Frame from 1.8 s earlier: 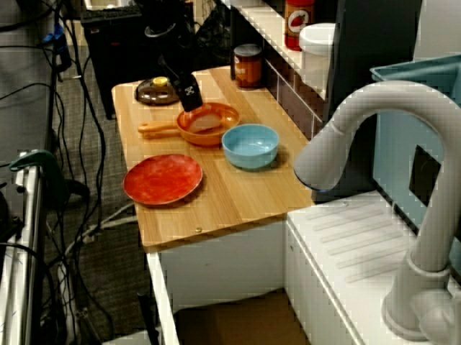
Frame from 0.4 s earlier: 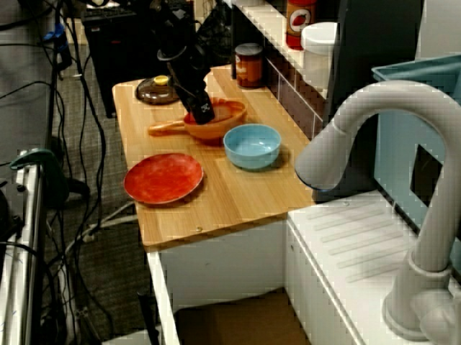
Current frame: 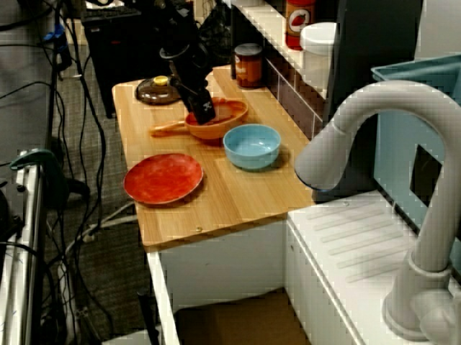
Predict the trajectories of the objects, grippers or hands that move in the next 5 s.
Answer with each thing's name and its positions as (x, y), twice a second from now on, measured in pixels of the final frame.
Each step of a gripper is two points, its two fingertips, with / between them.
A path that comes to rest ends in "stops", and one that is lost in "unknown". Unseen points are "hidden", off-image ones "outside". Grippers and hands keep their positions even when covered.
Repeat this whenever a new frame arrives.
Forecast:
salmon sushi toy: (213, 114) (198, 91) (189, 78) (178, 105) (173, 125) (174, 143) (176, 153) (177, 160) (178, 167) (177, 171) (177, 172)
orange pan: (208, 120) (200, 125) stops
black robot gripper: (207, 123)/(207, 109) (190, 103)/(191, 89) (181, 90)/(182, 76) (164, 121)/(168, 106) (156, 142)/(162, 127) (158, 160)/(164, 144) (159, 163)/(165, 144) (159, 162)/(165, 139) (159, 161)/(165, 135) (153, 137)/(158, 113) (151, 125)/(155, 101)

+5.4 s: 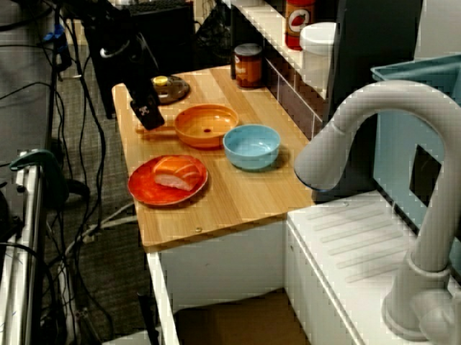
orange pan: (199, 126) (199, 126) (199, 126) (199, 126) (198, 125) (194, 121) (184, 109) (175, 88) (165, 69) (164, 60) (165, 52)
black robot gripper: (155, 129)/(158, 105) (159, 131)/(162, 107) (161, 135)/(164, 111) (162, 140)/(165, 118) (162, 142)/(164, 124) (159, 137)/(160, 126) (148, 122)/(150, 111) (140, 105)/(142, 93) (132, 92)/(133, 80) (130, 86)/(133, 74) (130, 80)/(133, 69)

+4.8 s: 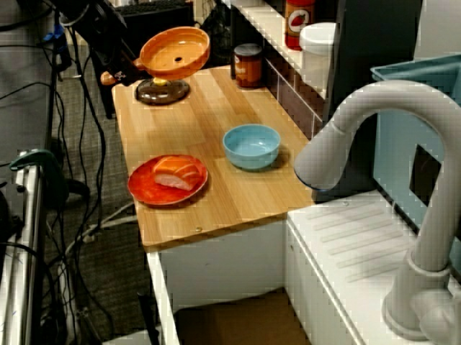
orange pan: (166, 56) (165, 45) (164, 30) (162, 32) (161, 35) (169, 34) (179, 31) (193, 18) (203, 11) (197, 18) (192, 37)
black robot gripper: (131, 84)/(134, 73) (128, 75)/(131, 63) (128, 63)/(130, 52) (122, 65)/(125, 53) (118, 66)/(122, 54) (126, 58)/(129, 46) (135, 50)/(138, 39) (152, 37)/(153, 27) (165, 31)/(166, 20) (157, 40)/(158, 29) (152, 58)/(154, 46)

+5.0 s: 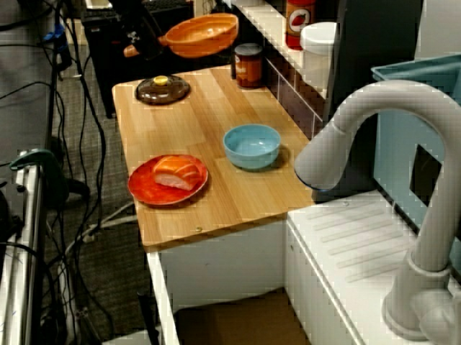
orange pan: (192, 37) (192, 55) (194, 67) (196, 72) (198, 75) (198, 81) (197, 88) (197, 99) (197, 109) (196, 115) (196, 121)
black robot gripper: (152, 58)/(154, 46) (153, 73)/(155, 62) (156, 84)/(157, 72) (158, 88)/(160, 77) (159, 91)/(161, 80) (160, 97)/(161, 86) (160, 104)/(161, 93) (161, 116)/(163, 104) (161, 125)/(163, 113) (161, 130)/(162, 118) (161, 135)/(163, 121)

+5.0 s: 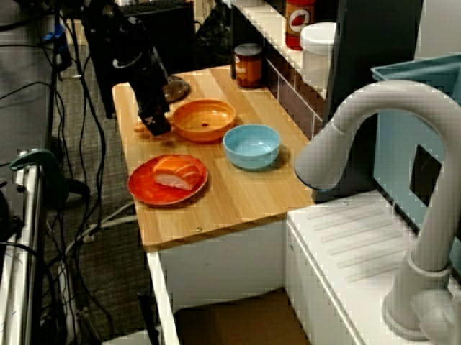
black robot gripper: (161, 135)/(163, 121) (150, 120)/(154, 102) (139, 105)/(145, 83) (138, 91)/(144, 72) (140, 84)/(145, 66) (146, 80)/(150, 63) (153, 78)/(156, 62) (158, 81)/(160, 66) (161, 86)/(163, 70) (161, 90)/(163, 76) (161, 90)/(163, 78)

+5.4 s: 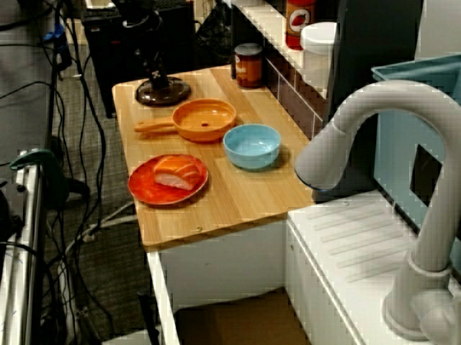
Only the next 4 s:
tinted lid with yellow knob: (163, 91) (159, 88) (160, 85) (164, 83) (171, 89) (179, 97) (187, 103) (194, 106) (201, 109)
black robot gripper: (161, 89)/(162, 80) (156, 84)/(158, 76) (158, 81)/(159, 72) (161, 80)/(162, 71) (167, 86)/(169, 77) (175, 94)/(176, 84) (182, 101)/(184, 90) (189, 104)/(191, 94) (197, 107)/(198, 97)

